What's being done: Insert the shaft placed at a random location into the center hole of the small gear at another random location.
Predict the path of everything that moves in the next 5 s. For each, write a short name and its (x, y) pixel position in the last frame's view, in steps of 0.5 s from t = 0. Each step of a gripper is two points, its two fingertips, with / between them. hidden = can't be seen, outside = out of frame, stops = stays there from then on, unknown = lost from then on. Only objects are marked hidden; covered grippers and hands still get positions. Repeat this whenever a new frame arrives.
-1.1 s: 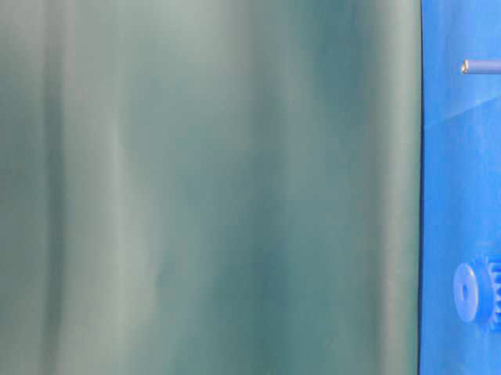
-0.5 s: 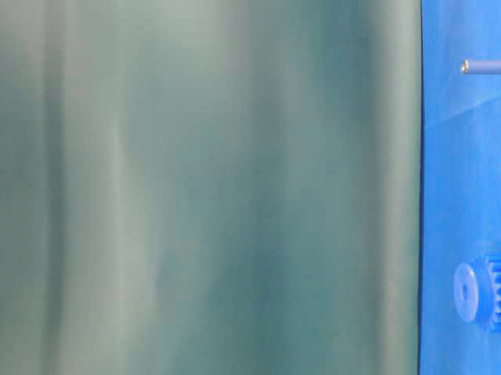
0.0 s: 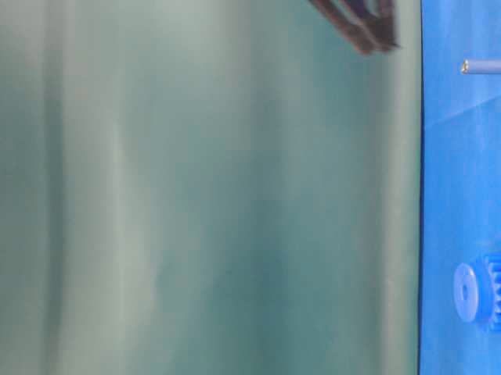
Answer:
metal shaft: (496, 67) (496, 67) (496, 67) (484, 68) (427, 71) (390, 86) (385, 179) (380, 263) (399, 280) (425, 282) (405, 283)
black robot gripper: (389, 48)/(366, 52) (476, 75)/(450, 66) (487, 79)/(469, 70) (462, 79)/(459, 74) (404, 82)/(401, 77) (367, 97)/(364, 92) (365, 190)/(362, 185) (362, 275)/(359, 269) (382, 292)/(379, 287) (408, 294)/(405, 289) (387, 295)/(384, 290)

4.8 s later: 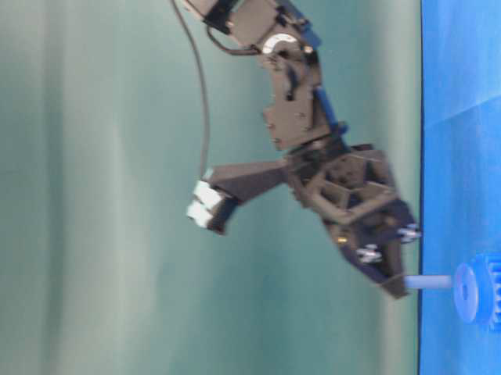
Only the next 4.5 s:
metal shaft: (418, 282) (382, 285) (431, 300) (400, 298) (424, 296) (449, 294) (471, 292) (480, 288) (485, 288) (485, 288)
black robot gripper: (400, 295)/(397, 289) (364, 297)/(361, 291) (413, 314)/(410, 308) (381, 310)/(378, 305) (405, 308)/(402, 303) (430, 306)/(427, 301) (452, 304)/(449, 299) (461, 304)/(456, 297) (451, 314)/(442, 294) (375, 308)/(366, 288)

